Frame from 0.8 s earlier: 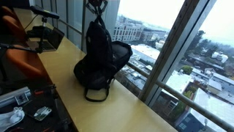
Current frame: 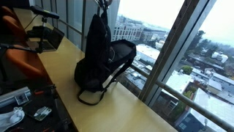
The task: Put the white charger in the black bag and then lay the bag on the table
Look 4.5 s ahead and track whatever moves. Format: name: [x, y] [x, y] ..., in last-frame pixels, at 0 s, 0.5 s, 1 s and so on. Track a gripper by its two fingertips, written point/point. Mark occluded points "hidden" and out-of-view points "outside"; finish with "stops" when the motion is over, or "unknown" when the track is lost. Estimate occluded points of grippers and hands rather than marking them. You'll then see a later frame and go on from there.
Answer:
black backpack: [100, 58] [98, 53] [84, 47] [83, 50] [92, 56] [97, 65] [101, 76] [100, 82] [100, 84] [99, 87]
white charger with cable: [110, 56] [99, 52] [85, 45] [90, 49] [92, 54] [98, 65] [103, 77] [104, 81] hidden hidden
gripper: [107, 15]/[106, 15] [100, 11]/[99, 11] [85, 6]/[84, 7] [91, 9]/[90, 9] [95, 14]/[95, 14] [102, 25]/[102, 25] [109, 43]/[109, 42] [113, 49]/[112, 49] [118, 47]/[113, 45] [118, 39]/[106, 35]

